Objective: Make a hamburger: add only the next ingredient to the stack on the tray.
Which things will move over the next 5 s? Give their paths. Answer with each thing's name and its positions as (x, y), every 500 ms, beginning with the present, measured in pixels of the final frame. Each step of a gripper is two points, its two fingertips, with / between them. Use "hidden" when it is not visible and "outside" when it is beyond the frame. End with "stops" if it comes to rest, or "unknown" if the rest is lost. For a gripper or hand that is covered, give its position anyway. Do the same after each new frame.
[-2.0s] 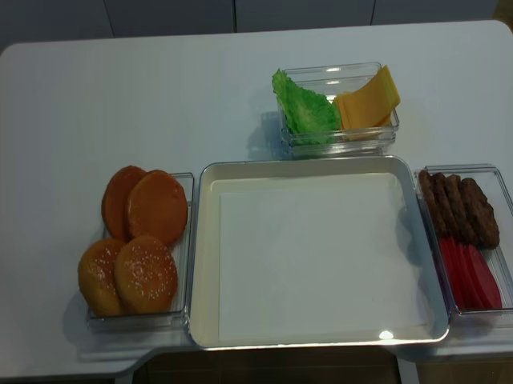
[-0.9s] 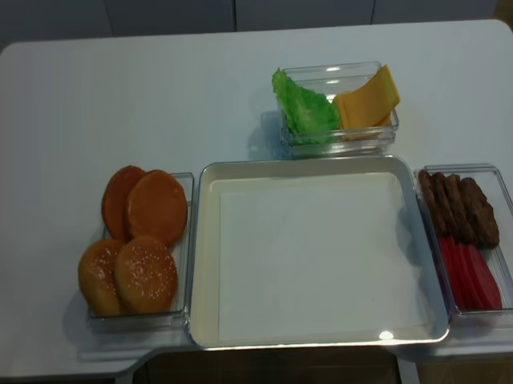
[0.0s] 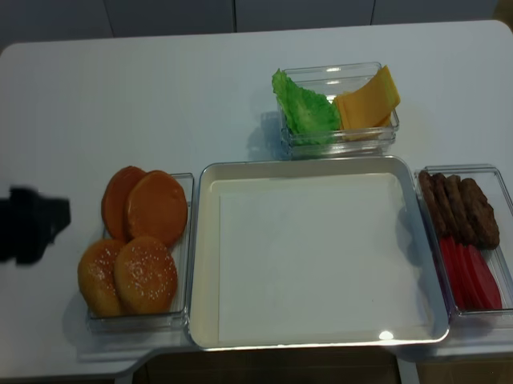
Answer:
plain bottom bun: (127, 205) (127, 205) (127, 205) (127, 205) (127, 205) (127, 205) (127, 205) (126, 201) (125, 198) (136, 182) (158, 154)
black robot gripper: (68, 222)/(68, 201) (121, 159)/(122, 141) (123, 164)/(127, 149) (116, 168)/(121, 153) (121, 177)/(127, 163) (124, 182)/(130, 168) (127, 187)/(132, 173) (126, 183)/(131, 170) (125, 180)/(130, 166) (135, 164)/(141, 150) (156, 136)/(163, 121)

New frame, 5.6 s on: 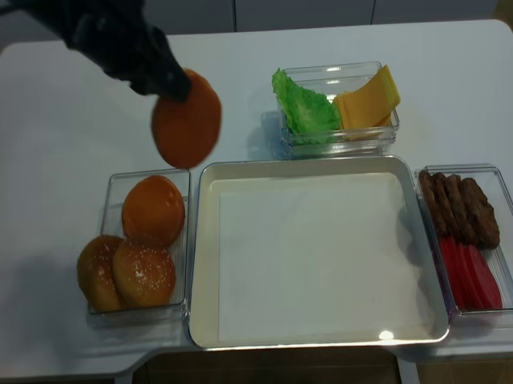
plain bottom bun: (186, 119) hidden hidden hidden hidden (299, 253) (302, 257) (306, 260) stops
black robot gripper: (182, 101)/(191, 84) (221, 151)/(230, 136) (260, 200)/(269, 188) (299, 250)/(309, 240) (307, 262)/(317, 253) (311, 269)/(321, 260) (313, 273)/(323, 263) (316, 277)/(328, 267) (309, 277)/(329, 263) (278, 249)/(300, 236) (185, 148)/(206, 133)

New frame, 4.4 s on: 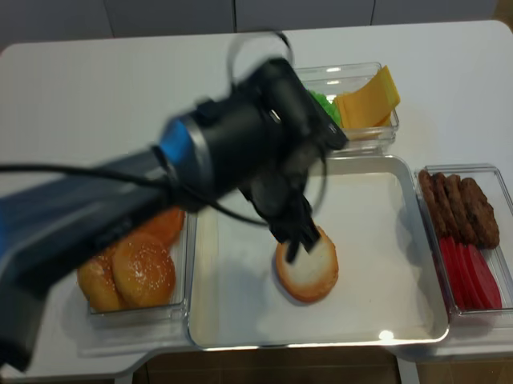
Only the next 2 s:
black robot gripper: (289, 262)/(312, 249) (195, 155)/(217, 141) (109, 140)/(126, 120) (42, 204)/(52, 180) (18, 347)/(22, 320)

